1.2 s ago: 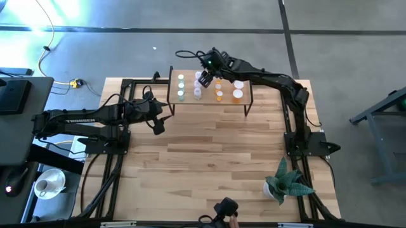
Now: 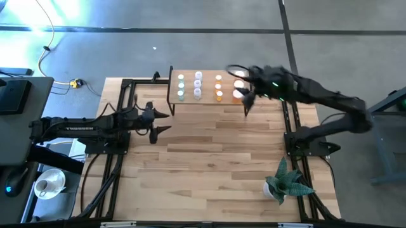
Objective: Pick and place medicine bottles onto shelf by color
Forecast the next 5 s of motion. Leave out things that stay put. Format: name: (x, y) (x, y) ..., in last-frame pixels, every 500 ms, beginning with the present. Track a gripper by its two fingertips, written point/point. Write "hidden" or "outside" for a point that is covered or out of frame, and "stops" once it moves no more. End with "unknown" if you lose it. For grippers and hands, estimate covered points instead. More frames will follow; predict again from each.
robot's right gripper: (235, 87)/(241, 78) (261, 101)/(267, 95) (263, 111)/(267, 105) (254, 127)/(256, 119) stops

